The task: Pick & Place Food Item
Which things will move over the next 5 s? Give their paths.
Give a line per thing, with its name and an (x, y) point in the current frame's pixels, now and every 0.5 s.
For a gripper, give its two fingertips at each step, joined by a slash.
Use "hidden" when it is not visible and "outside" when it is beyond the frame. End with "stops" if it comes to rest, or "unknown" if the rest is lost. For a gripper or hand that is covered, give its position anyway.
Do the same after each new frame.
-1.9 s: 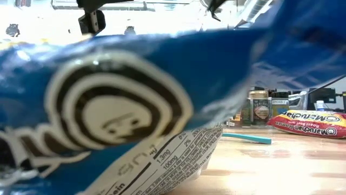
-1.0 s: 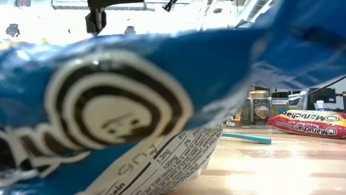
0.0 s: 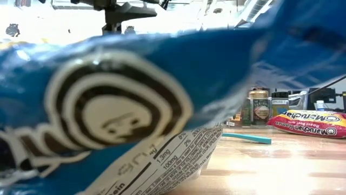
robot's left gripper: (156, 14)/(157, 3) (163, 12)/(164, 2) (164, 9)/outside (164, 9)/outside (164, 6)/(164, 3) (164, 7)/(164, 7) (164, 8)/(164, 8) outside (129, 6)/(129, 6) (97, 59)/(97, 59) (89, 87)/(89, 87)
robot's right gripper: outside outside (167, 0)/(167, 0) outside/(167, 0) outside outside/(168, 1) outside outside stops

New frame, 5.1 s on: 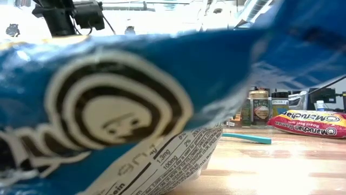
robot's left gripper: (87, 90)/(87, 90) (72, 108)/(72, 108) (70, 115)/(70, 115) (69, 115)/(71, 115) (71, 114)/(72, 113) (83, 97)/(84, 96) (114, 49)/(114, 49) (115, 0)/outside outside (77, 16)/(77, 16) (76, 32)/(76, 32)
robot's right gripper: outside outside outside outside outside outside outside outside (198, 2)/(207, 8) (197, 21)/(206, 25) (187, 38)/(196, 42)

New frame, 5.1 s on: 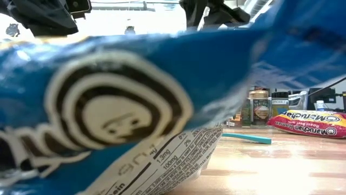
robot's right gripper: (189, 42)/(197, 46) (186, 44)/(198, 50) (173, 46)/(194, 56) (173, 80)/(195, 84) (171, 79)/(192, 83) (172, 79)/(193, 83) (172, 79)/(193, 83) (172, 79)/(194, 84) (179, 82)/(200, 86) stops

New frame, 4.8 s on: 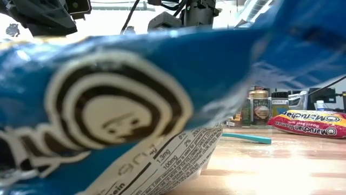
robot's right gripper: (179, 82)/(201, 86) (178, 83)/(198, 87) (178, 82)/(198, 86) (173, 80)/(199, 87) (170, 80)/(200, 87) (179, 98)/(210, 101) (159, 88)/(190, 98) (159, 88)/(190, 98) (165, 92)/(195, 99) (175, 95)/(201, 100) (176, 95)/(200, 100)

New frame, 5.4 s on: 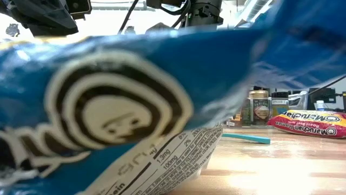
robot's right gripper: (179, 96)/(198, 99) (178, 96)/(197, 99) (178, 96)/(196, 99) (177, 96)/(196, 99) (180, 96)/(199, 99) (181, 96)/(199, 99) (181, 96)/(199, 98) (180, 96)/(199, 98) (182, 81)/(201, 85) (186, 20)/(202, 27) (187, 13)/(200, 21)

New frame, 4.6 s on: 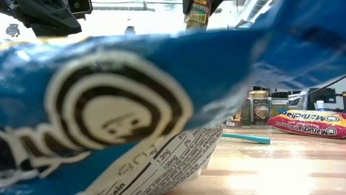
onion seasoning bottle with yellow cap: (198, 13) (199, 15) (209, 17) (236, 26) hidden hidden hidden (262, 91) (263, 101) (263, 105) (262, 107)
robot's left gripper: (80, 31)/(80, 31) (80, 31)/(80, 31) (80, 30)/(80, 30) (80, 30)/(80, 30) (80, 30)/(80, 30) (80, 30)/(80, 30) (80, 29)/(80, 29) (82, 26)/(82, 26) stops
robot's right gripper: (186, 14)/(201, 22) (187, 16)/(200, 23) (198, 16)/(211, 22) (219, 27)/(232, 31) (259, 38)/(270, 43) (261, 54)/(273, 55) (254, 66)/(266, 67) (252, 79)/(264, 80) (255, 91)/(267, 92) (255, 96)/(268, 97) (252, 101)/(264, 101)

